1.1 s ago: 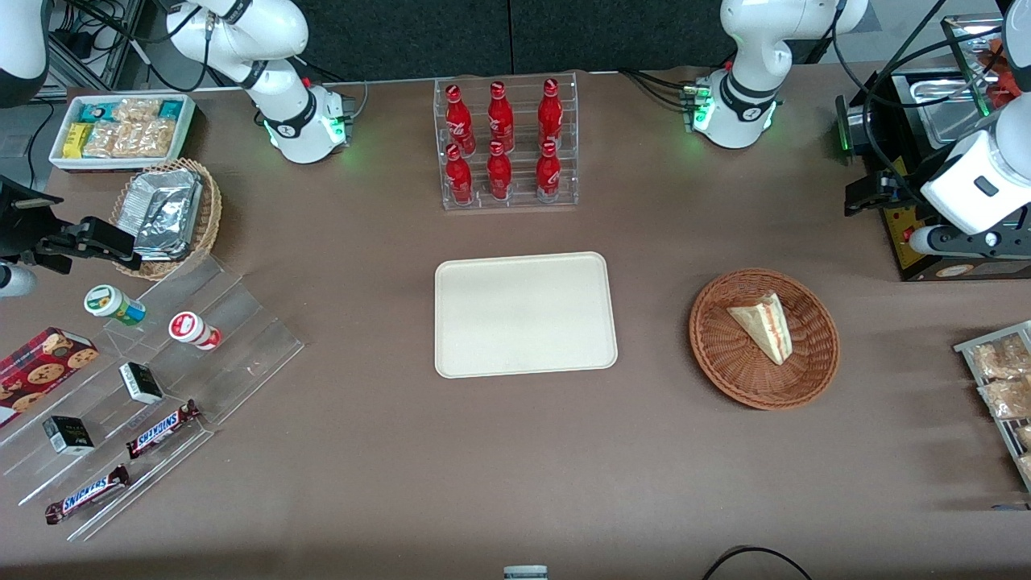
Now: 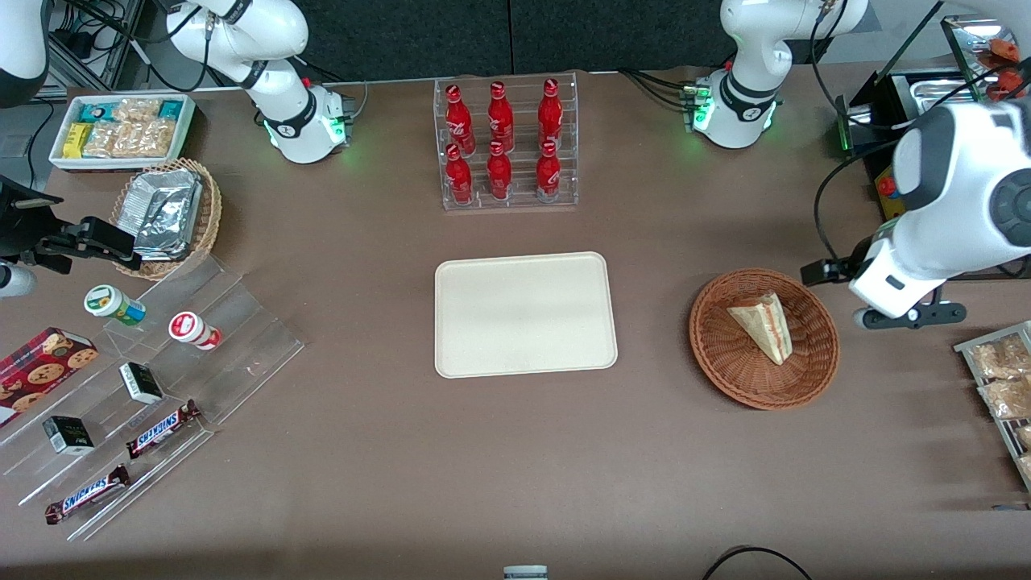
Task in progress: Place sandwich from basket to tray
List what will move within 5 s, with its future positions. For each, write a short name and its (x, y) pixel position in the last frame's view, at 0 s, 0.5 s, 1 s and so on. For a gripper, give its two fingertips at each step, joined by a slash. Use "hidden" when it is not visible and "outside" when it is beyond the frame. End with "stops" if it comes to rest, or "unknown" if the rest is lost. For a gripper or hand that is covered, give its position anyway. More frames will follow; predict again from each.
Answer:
triangular sandwich: (764, 325) (764, 325) (764, 325) (764, 325) (764, 325) (764, 325) (764, 325) (765, 325) (766, 320) (737, 304) (642, 296)
gripper: (810, 281)/(866, 275) (785, 312)/(829, 294) (771, 315)/(810, 293) (748, 323)/(785, 302) (745, 324)/(781, 303) (750, 322)/(785, 300) (756, 323)/(783, 305) (756, 319)/(770, 309) (769, 309)/(776, 305) (741, 284)/(749, 281) (634, 271)/(641, 268)

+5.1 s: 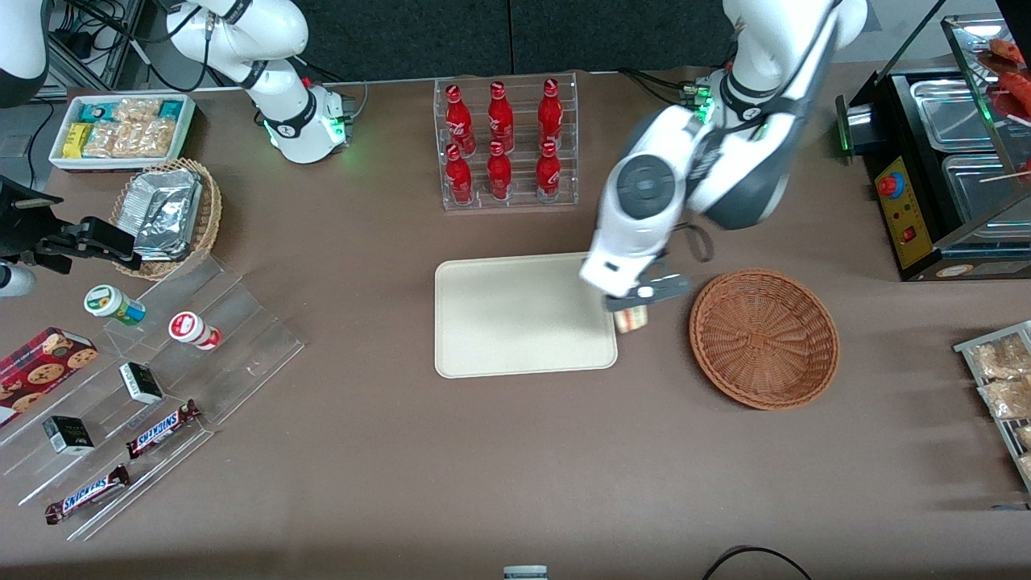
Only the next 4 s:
triangular sandwich: (627, 295) (586, 297) (544, 300) (525, 302) stops
gripper: (617, 273)/(624, 271) (542, 288)/(549, 287) (525, 287)/(531, 286) (523, 285)/(529, 285) (509, 290)/(539, 287) (542, 281)/(589, 271) (648, 265)/(702, 250) (756, 237)/(817, 229) (842, 194)/(910, 193)

